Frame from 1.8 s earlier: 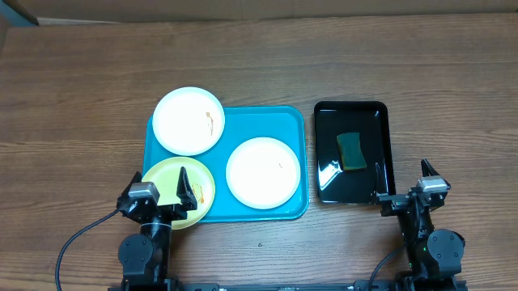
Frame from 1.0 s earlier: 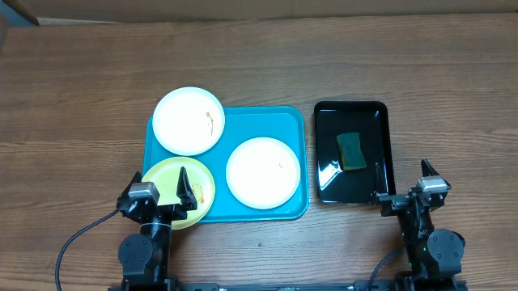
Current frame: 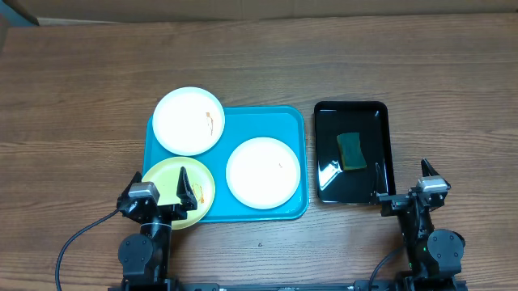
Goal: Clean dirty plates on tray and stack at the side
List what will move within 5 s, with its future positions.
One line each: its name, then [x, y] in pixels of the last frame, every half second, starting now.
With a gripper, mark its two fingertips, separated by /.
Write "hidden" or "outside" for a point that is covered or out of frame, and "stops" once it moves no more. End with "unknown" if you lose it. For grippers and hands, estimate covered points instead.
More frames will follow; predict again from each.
robot's left gripper: [141, 173]/[182, 169] [141, 173]/[182, 169] [141, 173]/[182, 169] [141, 174]/[183, 171] [127, 162]/[180, 167] [168, 141]/[205, 136] [211, 168]/[233, 166] [221, 168]/[239, 165] [222, 173]/[240, 170] [225, 173]/[238, 171] [226, 176]/[239, 174]
robot's right gripper: [377, 166]/[421, 161] [377, 166]/[421, 161] [377, 166]/[421, 161] [376, 166]/[421, 161] [371, 171]/[411, 166] [373, 157]/[415, 164] [358, 146]/[397, 158] [358, 146]/[382, 152] [345, 155]/[372, 158] [344, 162]/[372, 164] [344, 160]/[370, 163]

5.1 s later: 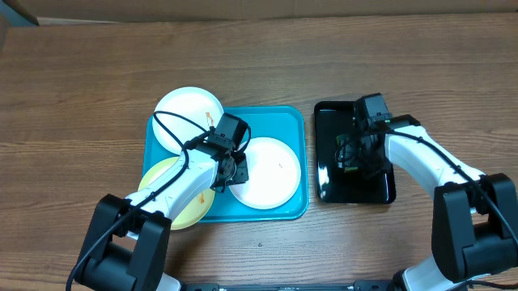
green and yellow sponge: [350, 153] [350, 152] [356, 162] [356, 163] [356, 164] [355, 164] [353, 163] [353, 163] [354, 164] [355, 166] [359, 157]
robot's left gripper: [225, 176]/[238, 174] [229, 174]/[233, 173] [227, 174]/[232, 173] [228, 174]/[231, 173] [226, 175]/[232, 174] [226, 175]/[232, 174] [226, 174]/[232, 174] [226, 174]/[232, 174] [228, 174]/[229, 174] stops
robot's right gripper: [343, 162]/[369, 165] [350, 165]/[361, 166] [339, 157]/[371, 161] [343, 154]/[357, 156] [332, 152]/[368, 157] [348, 169]/[359, 170] [335, 154]/[365, 158] [340, 151]/[360, 153] [340, 162]/[366, 165] [353, 165]/[354, 165] [357, 156]/[357, 156]

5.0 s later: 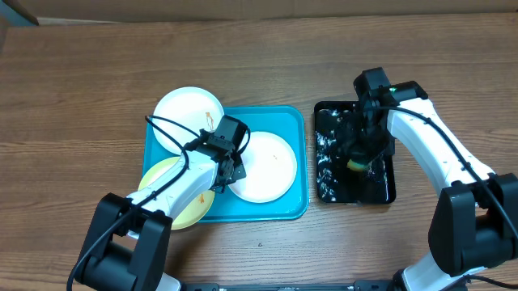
green and yellow sponge: [359, 157] [361, 160] [342, 156] [304, 159] [277, 162] [276, 161] [278, 164] [277, 164] [275, 162] [271, 162] [270, 160]
robot's right gripper: [357, 156]/[357, 156] [359, 161]/[360, 161] [349, 162]/[349, 162] [294, 160]/[294, 160] [274, 158]/[275, 158] [275, 161]/[278, 161] [271, 163]/[286, 160] [275, 162]/[282, 160] [279, 158]/[279, 158] [273, 160]/[273, 160] [268, 165]/[268, 165]

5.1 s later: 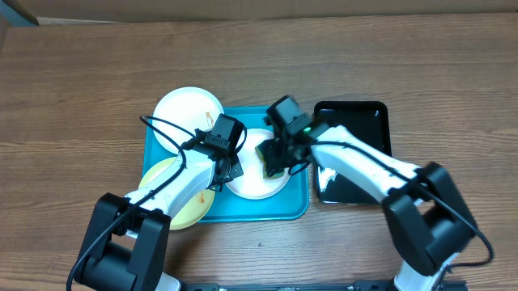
white plate: [257, 163] [257, 163] [257, 163] [257, 163] [257, 163] [257, 163] [257, 162] [255, 165] [247, 147] [253, 142] [253, 137]
green and yellow sponge: [270, 159] [278, 161] [274, 163] [269, 164] [274, 164] [322, 154] [355, 155] [355, 160] stops
robot's left gripper: [222, 173]/[222, 173] [222, 173]/[222, 173] [222, 173]/[222, 173] [222, 173]/[222, 173] [222, 173]/[222, 173] [222, 173]/[222, 173] [223, 172]/[223, 172] [218, 170]/[218, 170] [211, 148]/[211, 148] [219, 138]/[219, 138] [230, 134]/[230, 134]
robot's right gripper: [272, 160]/[272, 160] [281, 162]/[281, 162] [278, 164]/[278, 164] [269, 173]/[269, 173] [268, 152]/[268, 152] [332, 141]/[332, 141] [351, 151]/[364, 155] [344, 157]/[378, 167] stops

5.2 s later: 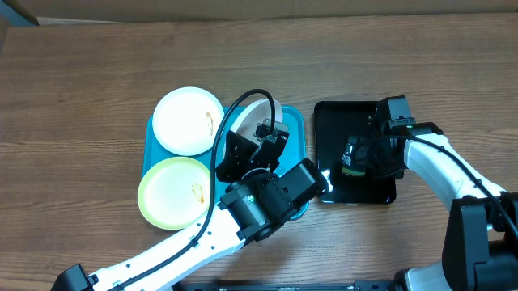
white plate: [253, 136] [231, 129] [183, 125] [96, 140] [85, 150] [89, 150] stops
yellow-green plate: [176, 192] [176, 192] [176, 192] [176, 192] [176, 192] [176, 192] [176, 192] [176, 192] [177, 192] [179, 192] [192, 192]
robot's left gripper: [229, 133]/[229, 133] [235, 131]/[236, 131] [144, 135]/[144, 135] [50, 178]/[50, 178] [67, 181]/[67, 181] [74, 189]/[87, 157] [101, 172]/[118, 148] [137, 203]/[158, 188] [137, 208]/[155, 195] [146, 215]/[154, 209] [160, 213]/[160, 213]

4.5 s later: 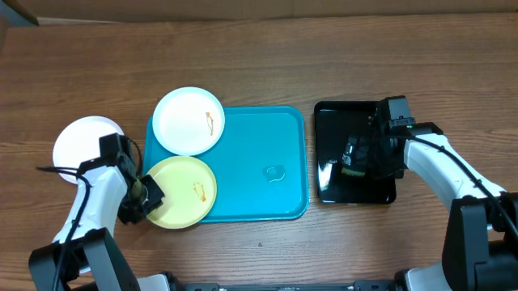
yellow-green plate: [179, 192] [192, 192] [220, 180] [257, 163] [267, 163] [268, 164] [268, 164] [266, 165] [264, 164] [259, 163] [257, 160]
robot's left gripper: [146, 215]/[154, 209] [160, 213]/[160, 213] [185, 201]/[185, 201] [231, 167]/[231, 167] [227, 172]/[229, 171] [219, 157]/[231, 155] [226, 160]/[234, 160] [230, 169]/[230, 169] [224, 171]/[232, 167] [221, 173]/[222, 173] [221, 173]/[221, 173]

